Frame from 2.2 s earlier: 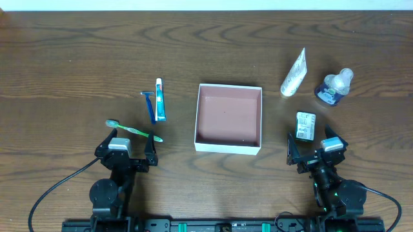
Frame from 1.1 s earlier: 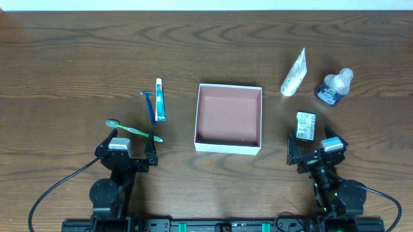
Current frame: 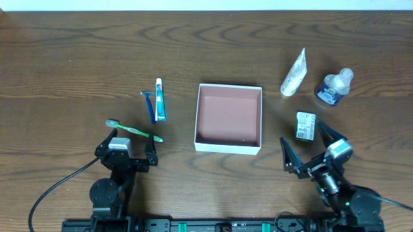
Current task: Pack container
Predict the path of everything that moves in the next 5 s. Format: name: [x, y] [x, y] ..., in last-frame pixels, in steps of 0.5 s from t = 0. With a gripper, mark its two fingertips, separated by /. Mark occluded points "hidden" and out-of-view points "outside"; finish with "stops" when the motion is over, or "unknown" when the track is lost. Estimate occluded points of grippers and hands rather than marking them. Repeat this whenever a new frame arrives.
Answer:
white cosmetic tube: [294, 75] [294, 75] [294, 75] [294, 75] [295, 73] [299, 63] [263, 68] [225, 89] [214, 91] [210, 90] [208, 90]
right gripper: [281, 137]/[318, 119] [286, 91]/[324, 74] [285, 63]/[316, 59] [291, 68]/[313, 65] [300, 64]/[307, 64] [305, 56]/[311, 57] [274, 62]/[280, 65] [227, 80]/[234, 82] [212, 83]/[218, 83] [205, 84]/[216, 83] [203, 85]/[223, 83]

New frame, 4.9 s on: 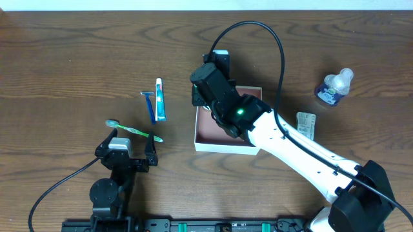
pump bottle with blue label: [334, 88] [334, 88] [334, 88] [334, 88] [334, 88] [333, 88] [333, 89] [329, 88] [312, 87] [278, 88] [243, 89]
right gripper: [199, 87]/[217, 84] [218, 76]/[245, 76] [255, 75]/[281, 77] [293, 74]/[317, 79] [330, 73]/[354, 80] [332, 75]/[350, 81] [335, 77]/[347, 82] [334, 77]/[343, 81] [317, 76]/[326, 80] [280, 77]/[290, 81] [244, 79]/[253, 82]

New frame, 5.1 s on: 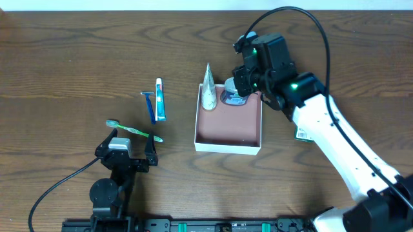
right gripper: [236, 79]/[246, 82] [232, 80]/[242, 82] [228, 81]/[238, 82] [223, 78]/[241, 80] [246, 83]/[274, 84] [279, 99]/[308, 100] [299, 117]/[327, 121] [292, 131]/[320, 134] [293, 128]/[319, 131] [295, 127]/[317, 130] [295, 126]/[314, 128]

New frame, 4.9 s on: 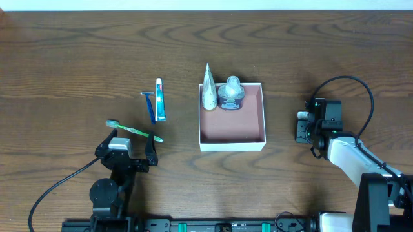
green and white soap pack: [305, 126] [295, 117] [278, 102] [263, 89] [254, 98] [250, 115] [249, 119] [249, 123] stops
left gripper: [116, 129]/[152, 131] [116, 129]/[152, 131] [116, 129]/[152, 131] [116, 129]/[152, 131] [116, 129]/[152, 131] [116, 129]/[152, 131] [116, 129]/[152, 131] [116, 129]/[152, 131] [113, 131]/[150, 132] [109, 134]/[146, 130] [116, 133]/[147, 119]
right gripper: [296, 126]/[315, 128] [286, 118]/[305, 119] [270, 104]/[288, 105] [255, 93]/[273, 93] [246, 95]/[264, 96] [248, 95]/[272, 97] [282, 99]/[306, 106] [316, 103]/[340, 116] [335, 106]/[359, 122] stops

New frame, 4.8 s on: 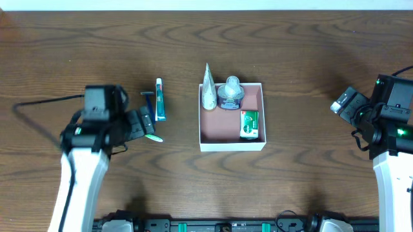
green toothbrush: [133, 130] [133, 130] [133, 130] [133, 130] [133, 134] [132, 140] [154, 103] [222, 125] [236, 131] [232, 136] [230, 139]
left gripper: [113, 128]/[146, 119] [123, 143]/[150, 120] [126, 141]/[146, 121] [130, 142]/[142, 122] [132, 137]/[136, 133] [132, 142]/[135, 139] [152, 109]/[156, 108] [215, 127]/[217, 130] [231, 129]/[232, 134] [230, 129]/[231, 139] [205, 122]/[210, 135]

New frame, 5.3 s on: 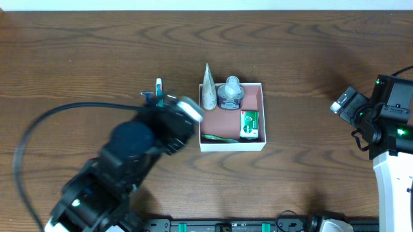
blue razor: [149, 106] [149, 106] [149, 106] [149, 106] [149, 106] [146, 108] [145, 111] [145, 113] [145, 117] [146, 96] [205, 111]
left gripper: [169, 113]/[179, 126] [129, 92]/[149, 92] [130, 98]/[150, 96] [134, 107]/[153, 102] [138, 109]/[152, 106] [142, 110]/[149, 108] [143, 112]/[147, 110] [142, 113]/[146, 112] [142, 117]/[146, 115] [144, 99]/[148, 97] [201, 111]/[204, 115]

